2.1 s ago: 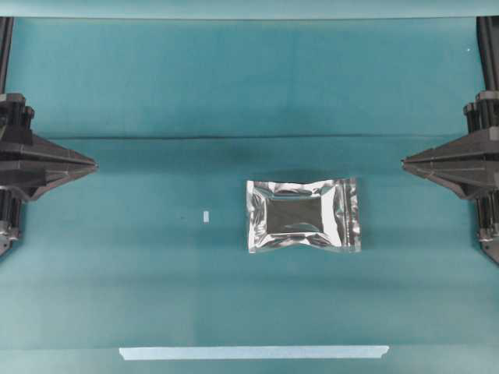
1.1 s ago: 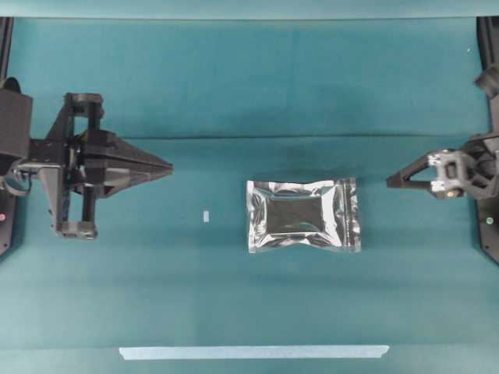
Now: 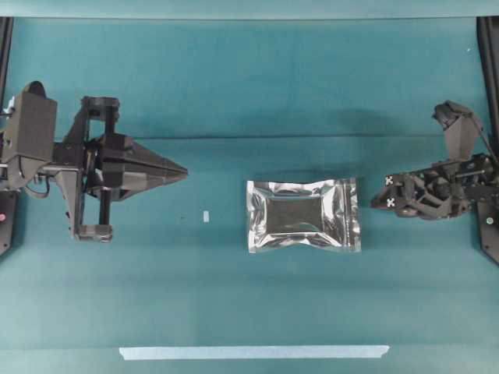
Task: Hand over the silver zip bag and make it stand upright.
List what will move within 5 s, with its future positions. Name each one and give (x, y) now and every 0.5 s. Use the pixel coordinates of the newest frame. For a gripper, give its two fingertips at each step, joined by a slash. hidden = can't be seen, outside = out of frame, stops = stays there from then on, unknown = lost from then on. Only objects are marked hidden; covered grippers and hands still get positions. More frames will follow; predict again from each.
silver zip bag: (303, 216) (303, 216) (303, 216) (303, 216) (304, 215) (300, 213) (293, 213) (294, 210) (289, 203) (269, 198) (257, 197)
robot's left gripper: (189, 171)/(189, 171) (189, 173)/(189, 173) (189, 169)/(189, 169) (189, 169)/(189, 169) (189, 170)/(189, 170) (187, 176)/(187, 176) (187, 171)/(187, 171) (187, 158)/(188, 178) (185, 137)/(187, 193) (179, 143)/(182, 196) (168, 151)/(171, 203)
robot's right gripper: (368, 203)/(385, 205) (348, 204)/(379, 211) (325, 204)/(355, 211) (322, 210)/(352, 215) (344, 220)/(347, 221) (341, 215)/(344, 215) (324, 202)/(326, 200) (325, 189)/(327, 185) (300, 191)/(301, 187) (276, 182)/(276, 177) (265, 182)/(265, 178)

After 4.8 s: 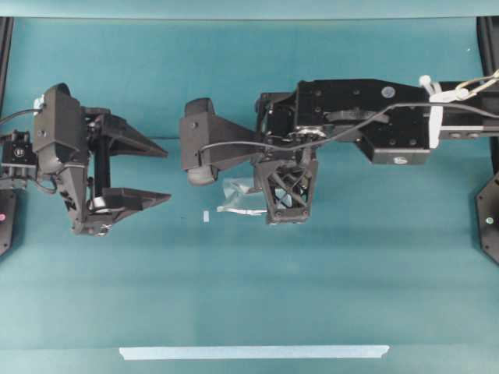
robot's left gripper: (173, 148)/(176, 200) (167, 152)/(170, 203) (177, 148)/(180, 199) (196, 159)/(201, 207) (213, 166)/(220, 210) (241, 182)/(247, 225) (258, 179)/(266, 218) (259, 196)/(262, 212) (259, 197)/(262, 213) (260, 202)/(262, 216) (258, 204)/(259, 217)
robot's right gripper: (266, 180)/(265, 176) (264, 185)/(264, 180) (263, 187)/(263, 182) (262, 188)/(261, 183) (260, 189)/(260, 184) (261, 189)/(260, 184) (259, 191)/(258, 186) (260, 191)/(260, 186) (256, 191)/(255, 186) (265, 207)/(262, 177) (269, 214)/(268, 162)

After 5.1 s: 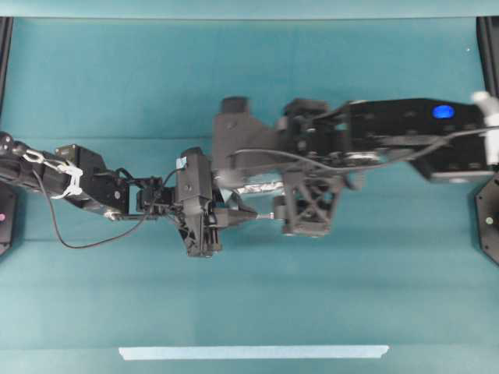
silver zip bag: (257, 199) (260, 193) (260, 185) (259, 201) (257, 206) (257, 202) stops
robot's left gripper: (257, 204)/(259, 217) (258, 198)/(259, 212) (259, 186)/(260, 200) (260, 202)/(261, 216) (260, 205)/(260, 220) (259, 198)/(259, 212) stops
robot's right gripper: (275, 210)/(276, 157) (321, 213)/(329, 161) (341, 224)/(352, 173) (339, 223)/(350, 173) (338, 226)/(350, 176) (339, 229)/(351, 179) (339, 229)/(351, 179) (338, 229)/(350, 179) (336, 229)/(349, 180) stops

